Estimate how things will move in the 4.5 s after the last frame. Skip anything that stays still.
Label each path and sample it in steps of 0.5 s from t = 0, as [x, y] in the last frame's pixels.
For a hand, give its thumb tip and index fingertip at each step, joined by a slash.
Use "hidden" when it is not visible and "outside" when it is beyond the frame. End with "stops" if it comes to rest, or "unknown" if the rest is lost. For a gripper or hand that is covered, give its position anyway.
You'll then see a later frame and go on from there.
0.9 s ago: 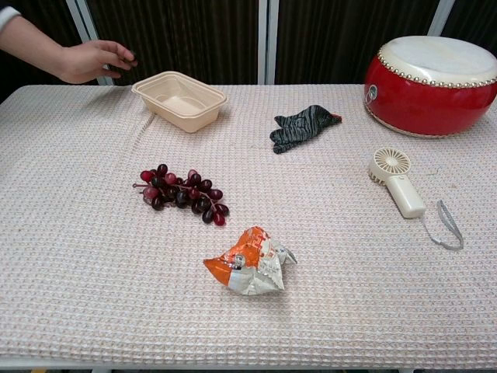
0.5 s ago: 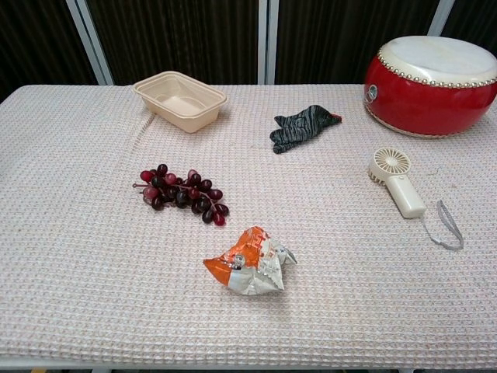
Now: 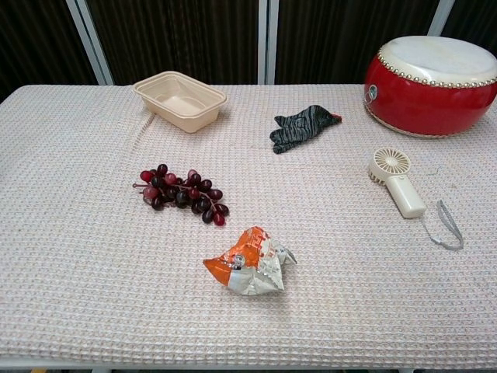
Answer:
right robot hand: outside outside [488, 180]/[447, 144] [446, 202]/[406, 170] [442, 204]/[403, 173] [440, 206]/[400, 174] [438, 212]/[399, 177] [443, 204]/[405, 173] [495, 113]/[462, 75] outside

